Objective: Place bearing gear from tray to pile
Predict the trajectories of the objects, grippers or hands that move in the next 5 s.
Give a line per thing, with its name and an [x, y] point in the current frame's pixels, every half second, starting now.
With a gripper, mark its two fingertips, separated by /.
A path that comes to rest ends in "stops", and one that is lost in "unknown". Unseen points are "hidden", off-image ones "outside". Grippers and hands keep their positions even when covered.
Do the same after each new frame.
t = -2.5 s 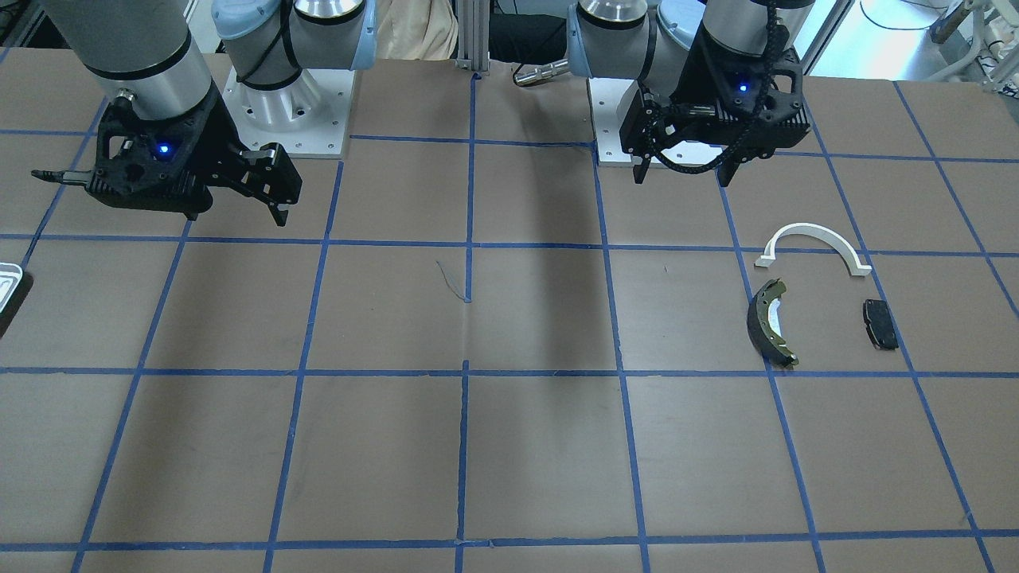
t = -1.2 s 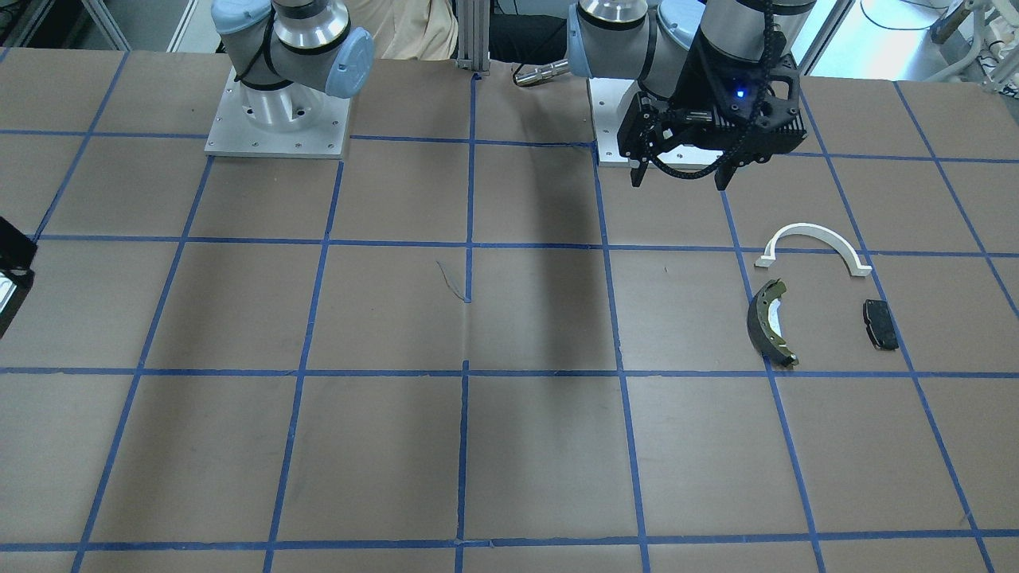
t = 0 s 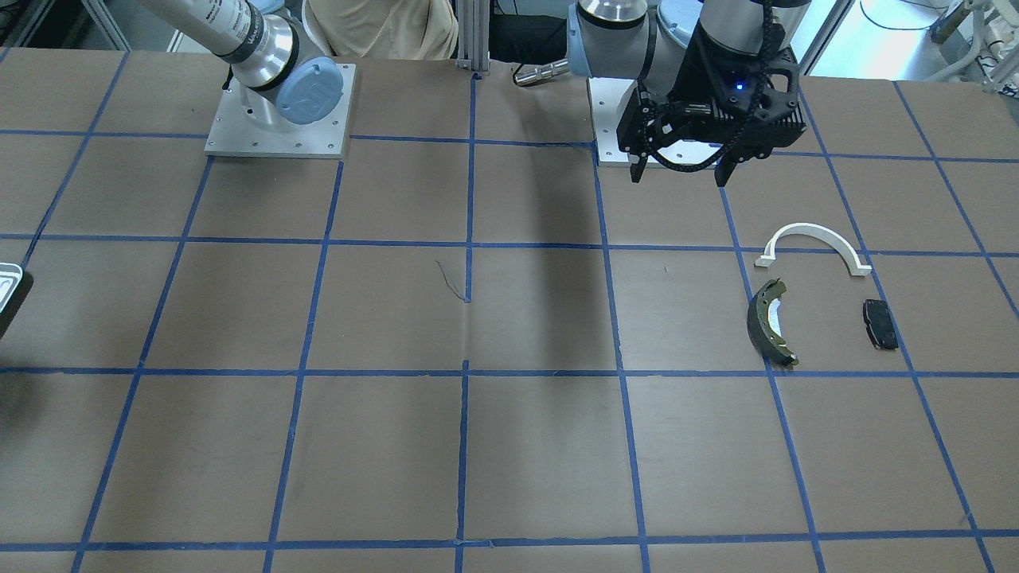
robot's right gripper: outside outside outside outside outside outside outside outside [204, 363]/[186, 366] [391, 334]/[374, 337] [473, 317]/[458, 320]

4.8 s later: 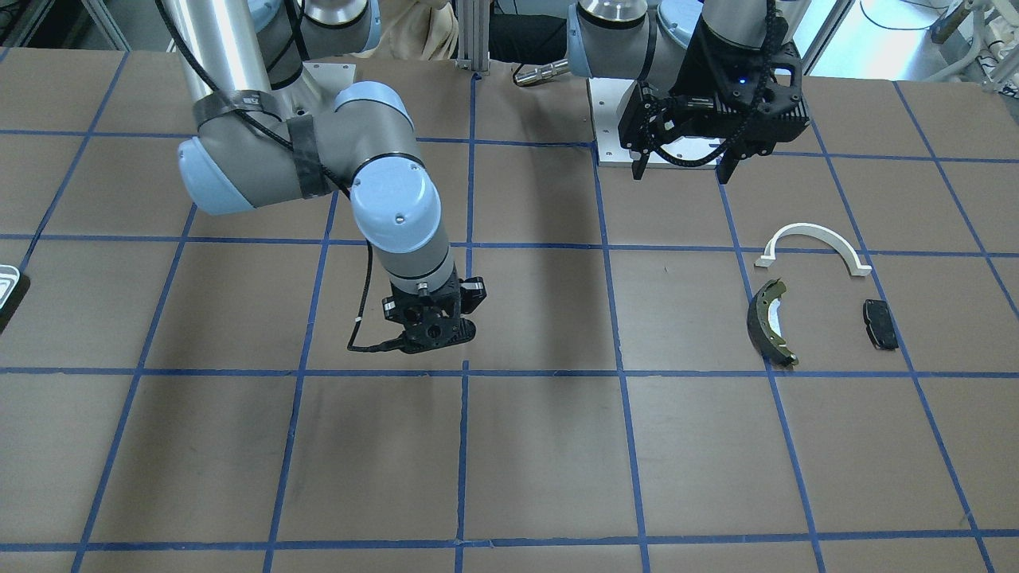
robot's left gripper: [714, 181]/[638, 176] [714, 181]/[638, 176] [713, 184]/[636, 180] [640, 225]/[566, 217] [546, 284]/[483, 277] [515, 324]/[459, 319] [505, 329]/[452, 324] [501, 334]/[455, 330] [486, 333]/[472, 331] [505, 339]/[490, 338] [564, 320]/[548, 320]
robot's right gripper: [450, 321]/[435, 324] [483, 319]/[469, 322] [485, 320]/[434, 331] [339, 328]/[275, 339] [88, 344]/[17, 349] outside outside outside outside outside outside

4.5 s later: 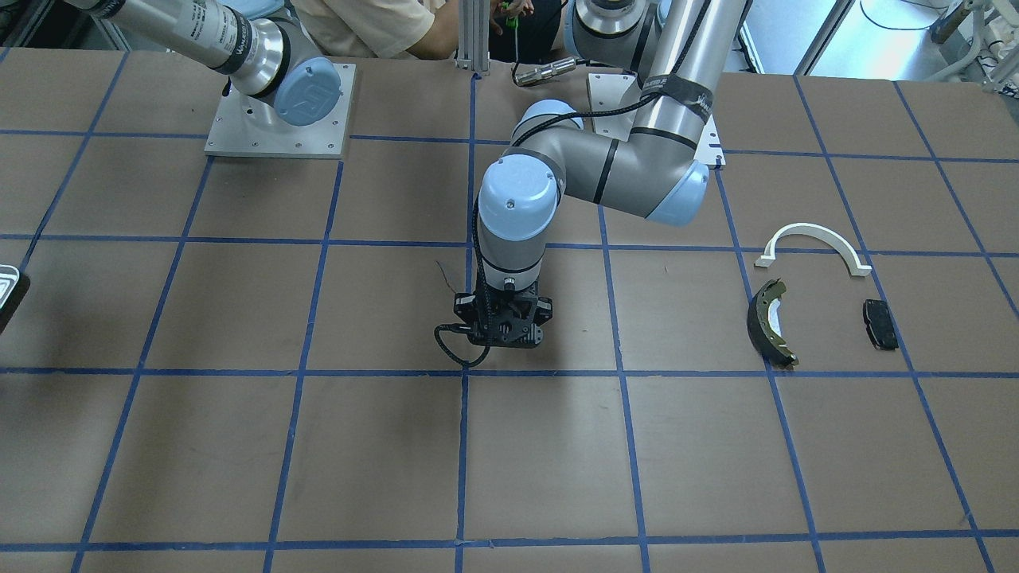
robot's left gripper: [506, 339]/[491, 338] [568, 319]/[552, 320] [721, 326]/[705, 327] [828, 322]/[813, 321] [827, 329]/[814, 327] [837, 329]/[801, 326] [827, 338]/[772, 332] [719, 346]/[662, 342] [567, 333]/[511, 335] [525, 332]/[472, 336] [521, 334]/[482, 335]
robot's right gripper: outside outside outside [174, 377]/[156, 377] [424, 352]/[408, 352] [505, 336]/[491, 335] [507, 337]/[467, 335] [349, 331]/[282, 333] [255, 264]/[172, 264] [297, 242]/[215, 240] [289, 240]/[207, 244]

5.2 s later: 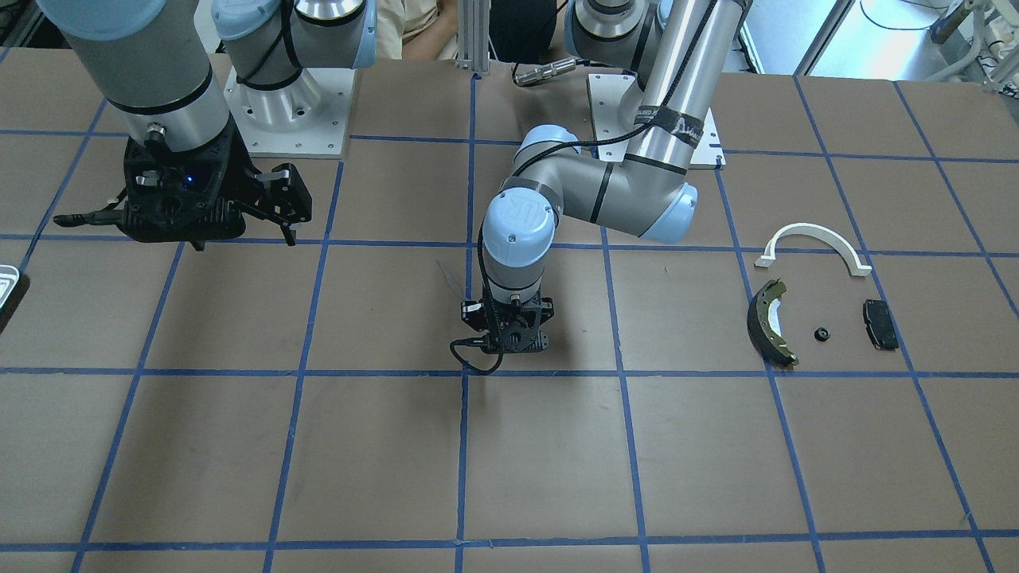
robot's left gripper: [514, 334]/[493, 335] [540, 337]/[525, 338] [677, 326]/[661, 325] [801, 313]/[786, 311] [820, 327]/[806, 325] [807, 335]/[793, 333] [811, 339]/[797, 337] [823, 341]/[790, 336] [864, 334]/[806, 325] [839, 295]/[772, 287] [739, 224]/[662, 228]

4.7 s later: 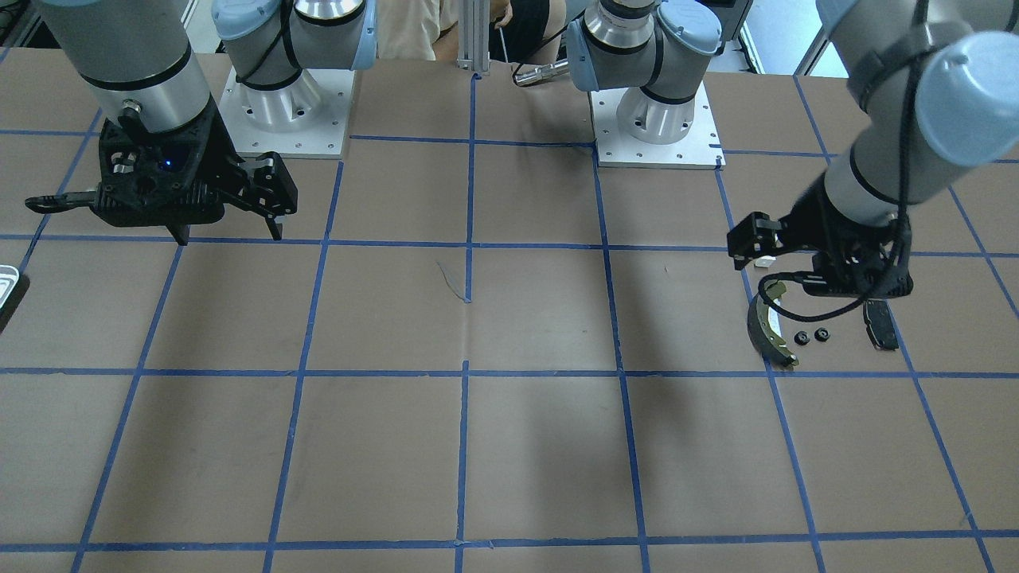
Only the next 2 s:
robot's left gripper: [812, 270]/[741, 267] [721, 211]/[641, 214] [701, 187]/[625, 186] [711, 203]/[633, 200] [712, 183]/[635, 183]

